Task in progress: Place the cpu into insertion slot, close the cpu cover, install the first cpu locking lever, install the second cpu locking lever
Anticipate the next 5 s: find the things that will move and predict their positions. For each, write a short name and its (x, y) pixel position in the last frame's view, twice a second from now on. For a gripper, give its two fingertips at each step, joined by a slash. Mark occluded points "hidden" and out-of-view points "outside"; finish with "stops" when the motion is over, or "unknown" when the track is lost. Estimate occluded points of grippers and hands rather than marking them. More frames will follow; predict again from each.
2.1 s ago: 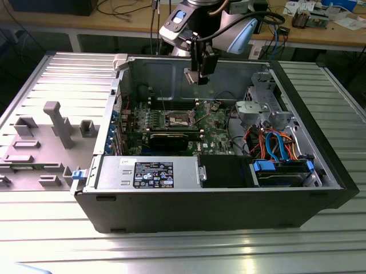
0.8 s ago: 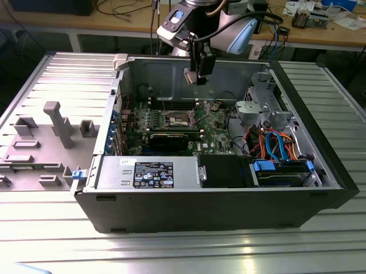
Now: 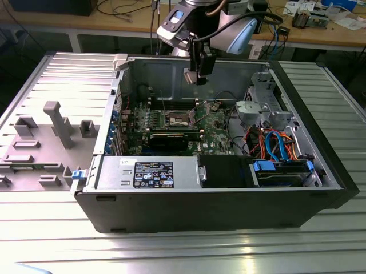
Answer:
square metallic CPU: (194, 77) (193, 77) (193, 77) (193, 77) (192, 78) (192, 78) (191, 79) (190, 80) (189, 81) stops
gripper: (200, 84)/(195, 73) (199, 84)/(194, 73) (198, 84)/(193, 73) (197, 84)/(193, 73) (197, 84)/(192, 73) (196, 85)/(192, 74) (195, 85)/(192, 74) (194, 87)/(191, 76) (192, 88)/(189, 77) stops

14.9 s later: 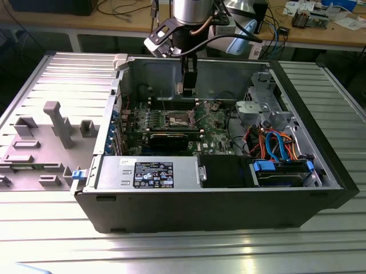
square metallic CPU: (186, 88) (186, 89) (186, 90) (186, 90) (186, 90) (186, 92) (185, 94) (185, 94) (185, 95) (185, 96) (184, 98)
gripper: (187, 95)/(186, 84) (187, 96)/(186, 85) (186, 97)/(186, 86) (186, 97)/(186, 86) (186, 97)/(186, 86) (186, 99)/(185, 88) (185, 101)/(184, 90) (185, 101)/(184, 90) (185, 101)/(184, 90) (185, 104)/(184, 93) (185, 107)/(184, 96)

